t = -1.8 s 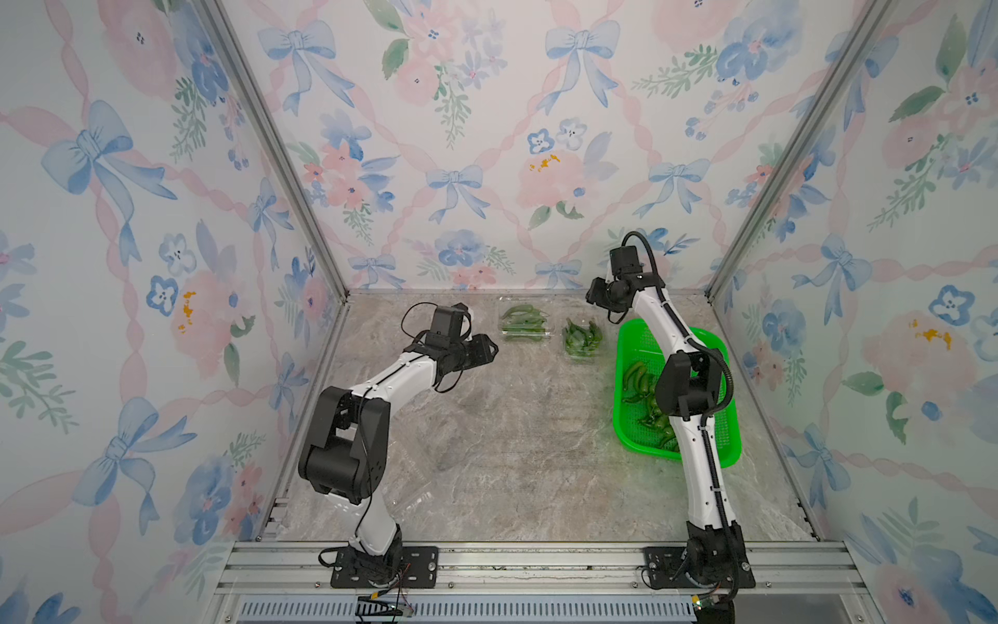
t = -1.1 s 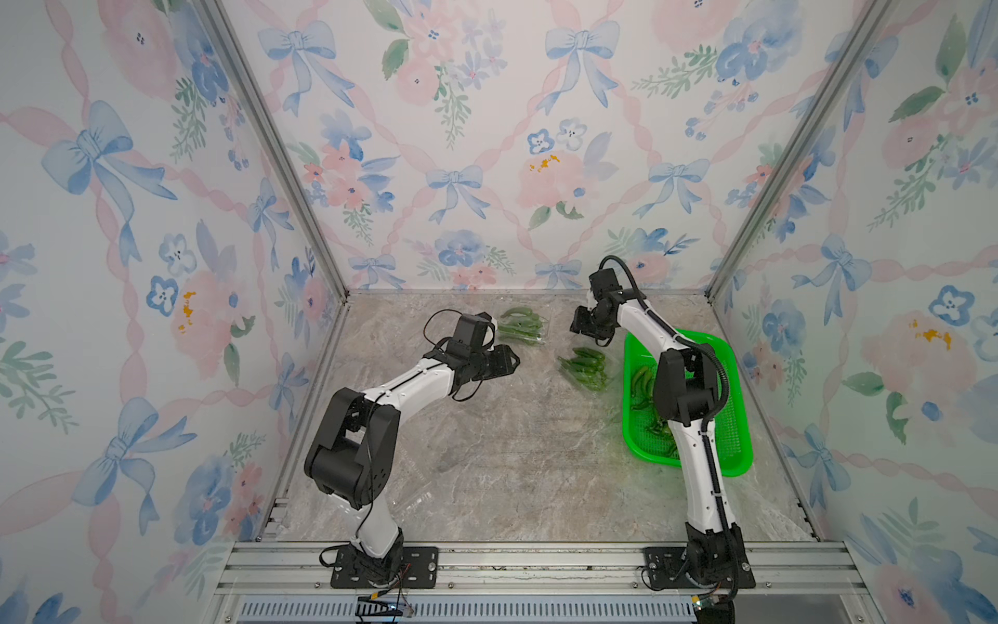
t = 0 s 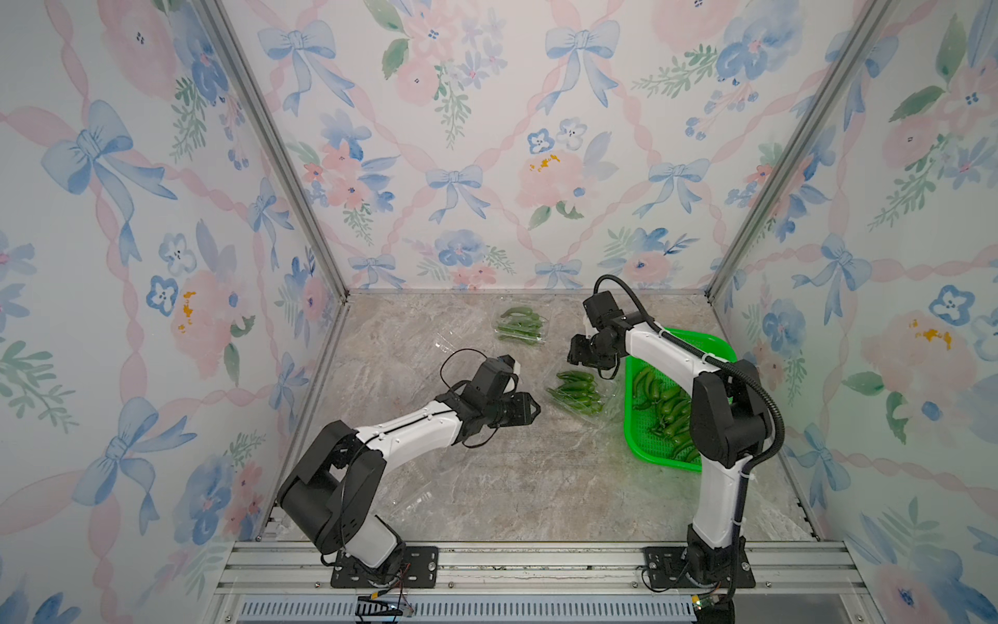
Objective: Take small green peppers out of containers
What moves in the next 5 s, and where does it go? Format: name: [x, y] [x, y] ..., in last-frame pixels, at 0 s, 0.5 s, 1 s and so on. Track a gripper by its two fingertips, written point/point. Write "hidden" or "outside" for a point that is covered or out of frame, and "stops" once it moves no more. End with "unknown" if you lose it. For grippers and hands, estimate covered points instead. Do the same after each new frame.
clear plastic clamshell container: [577, 395] [566, 409] stops
small green pepper: [577, 378] [569, 393] stops
small green pepper: [575, 390] [566, 404] stops
small green pepper: [574, 396] [563, 410] stops
small green pepper: [579, 385] [571, 399] stops
small green pepper: [579, 406] [564, 420] stops
robot's right gripper: [568, 360]/[587, 363] [567, 382]/[587, 385] [568, 386]/[592, 388] [573, 381]/[596, 385] [565, 384]/[587, 388] stops

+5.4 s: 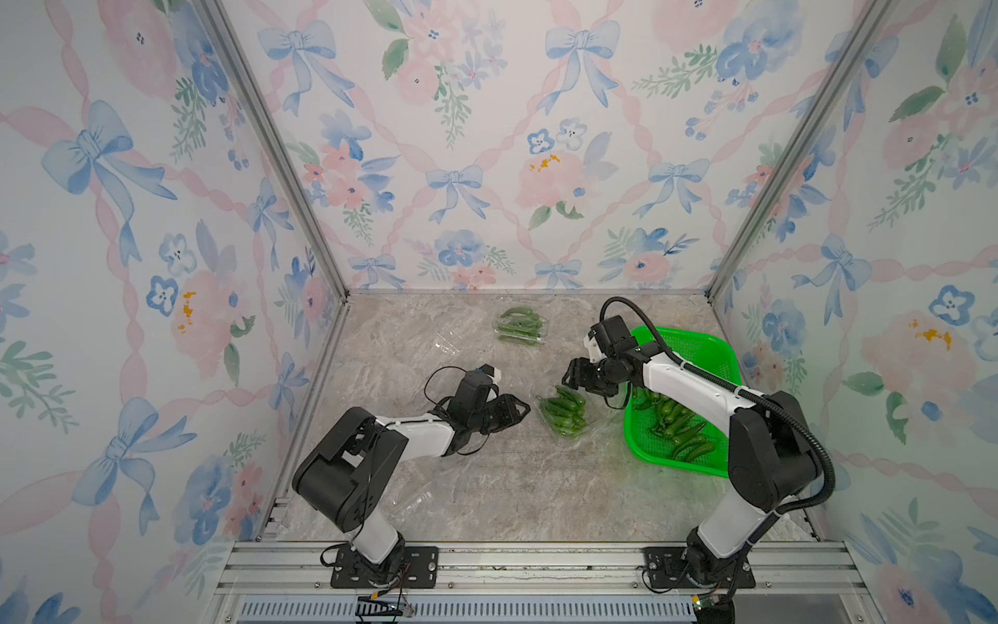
robot's right gripper: [564, 381]/[586, 387] [564, 381]/[585, 387] [563, 382]/[585, 387] [563, 382]/[585, 387] [561, 385]/[582, 390] [558, 385]/[578, 390] [557, 385]/[579, 388] [567, 379]/[591, 377] [539, 412]/[561, 403] [531, 423]/[551, 414] [535, 420]/[549, 415]

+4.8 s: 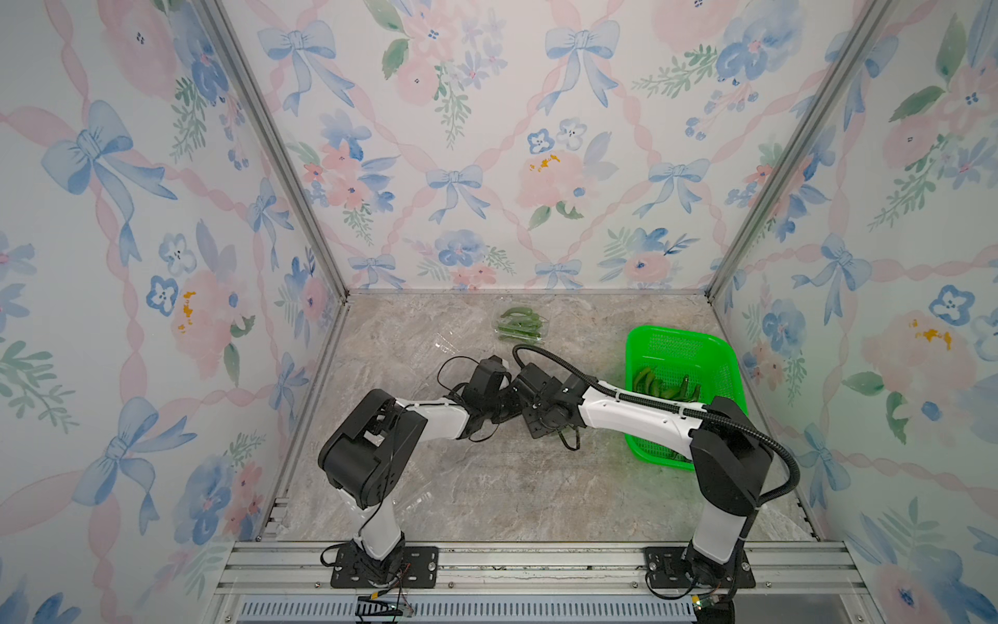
robot's left gripper: [531, 402]/[531, 402] [529, 400]/[529, 400] [528, 399]/[529, 399] [528, 399]/[528, 399] [528, 400]/[529, 400] [529, 401]/[530, 401] [527, 403]/[532, 401] [523, 406]/[532, 402] [519, 403]/[529, 398] [512, 405]/[523, 400] [504, 402]/[516, 397]
robot's right gripper: [534, 422]/[550, 415] [537, 417]/[545, 414] [540, 413]/[543, 412] [540, 412]/[541, 412] [547, 409]/[547, 408] [550, 396]/[551, 396] [553, 383]/[560, 382] [570, 357]/[592, 358] [598, 341]/[621, 343] [562, 369]/[583, 363] [551, 383]/[569, 375]

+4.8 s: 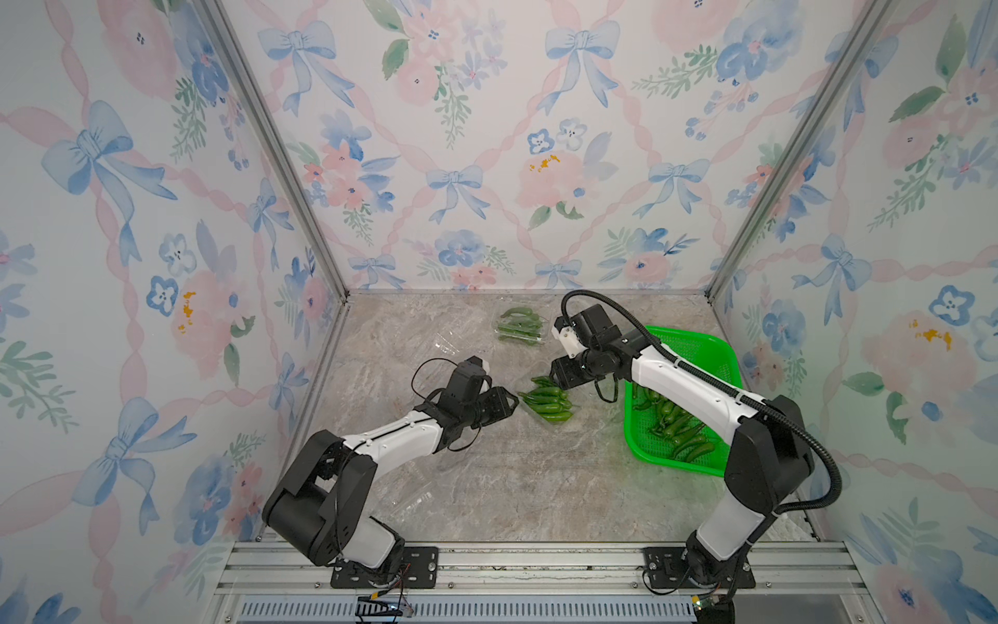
small green pepper: [546, 382] [546, 382] [546, 382] [546, 382] [544, 383] hidden hidden hidden [533, 385] [533, 384] [601, 358]
robot's right gripper: [551, 378]/[570, 371] [552, 381]/[568, 375] [552, 385]/[564, 380] [546, 392]/[557, 387] [545, 398]/[556, 392] [536, 392]/[548, 386] [530, 386]/[542, 378] [526, 384]/[537, 377] [530, 388]/[536, 384] [533, 386]/[537, 383] [573, 363]/[578, 361]

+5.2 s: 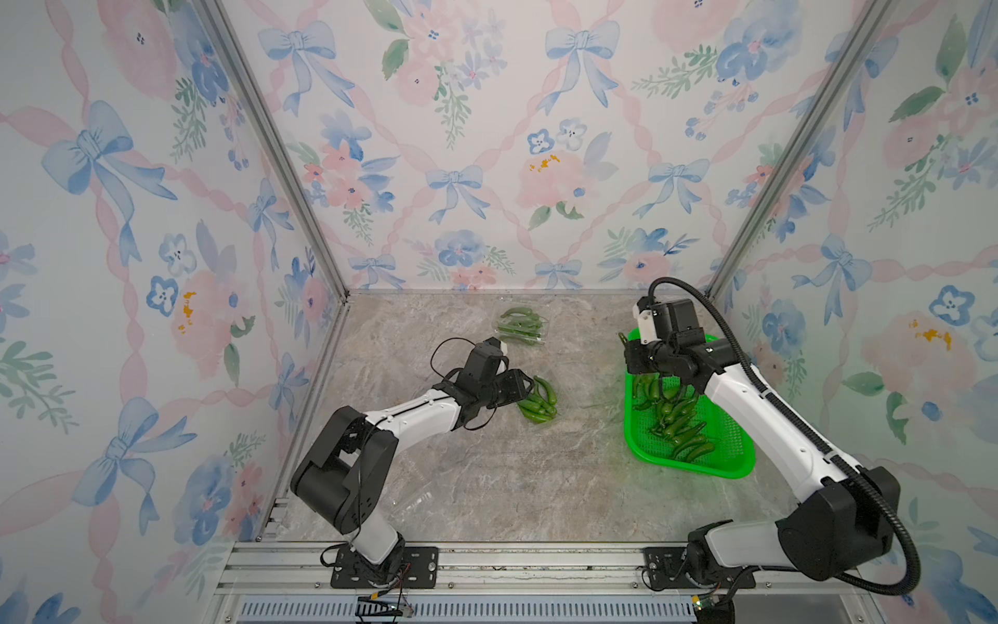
small green pepper: [628, 348] [639, 393] [639, 393] hidden hidden hidden [639, 393] [639, 393] [639, 393] [639, 393] hidden
small green pepper: [535, 399] [535, 399] [535, 399] [535, 399] [531, 399] [529, 398] [560, 369] [607, 368] [649, 391] [650, 393] hidden
robot's left gripper: [521, 388]/[534, 384] [528, 390]/[540, 386] [513, 390]/[526, 385] [495, 400]/[508, 394] [493, 397]/[506, 392] [493, 397]/[506, 392] [498, 390]/[510, 384] [554, 383]/[567, 380] [560, 396]/[574, 394] [503, 391]/[517, 386] [494, 396]/[507, 391]
robot's right gripper: [626, 354]/[631, 353] [632, 379]/[645, 381] [585, 367]/[599, 366] [525, 401]/[535, 397] [521, 411]/[531, 406] [525, 410]/[529, 407] [539, 376]/[544, 374] [639, 355]/[645, 356] [638, 384]/[652, 388] [575, 369]/[588, 367] [536, 395]/[547, 391]

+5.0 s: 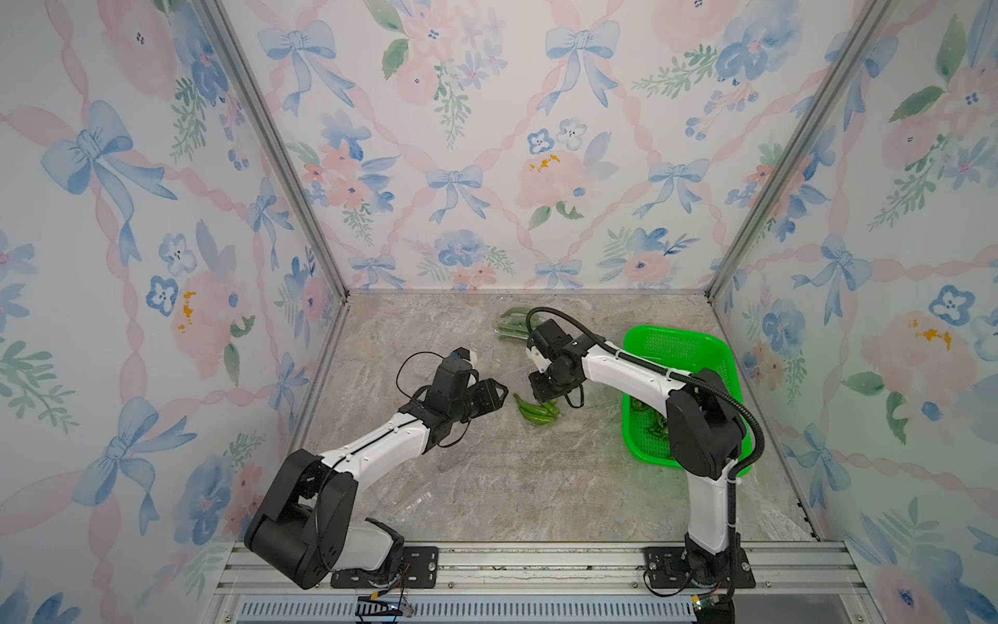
small green pepper: [535, 409] [535, 409] [538, 410] [585, 410] [633, 409] [671, 409] [671, 409] hidden hidden hidden hidden
small green pepper: [546, 395] [546, 398] [547, 402] [547, 404] [547, 405] [547, 406] [547, 406] [547, 406] [547, 406] [549, 407] [631, 399]
small green pepper: [535, 418] [535, 418] [540, 421] [541, 421] [542, 421] [543, 421] [543, 421] [543, 421] [543, 421] [540, 423] [623, 418]
robot's left gripper: [494, 396]/[507, 391] [494, 397]/[507, 392] [494, 398]/[507, 393] [512, 385]/[526, 380] [585, 384]/[600, 383] [578, 386]/[593, 386] [507, 384]/[522, 380] [493, 393]/[508, 388] [494, 396]/[509, 391] [495, 397]/[510, 392] [516, 381]/[530, 377]
robot's right gripper: [536, 395]/[547, 391] [543, 400]/[554, 395] [545, 401]/[551, 399] [571, 361]/[578, 360] [673, 384]/[680, 387] [669, 397]/[691, 407] [587, 372]/[604, 371] [535, 405]/[548, 399] [542, 409]/[550, 405] [545, 405]/[549, 403] [614, 343]/[619, 343]

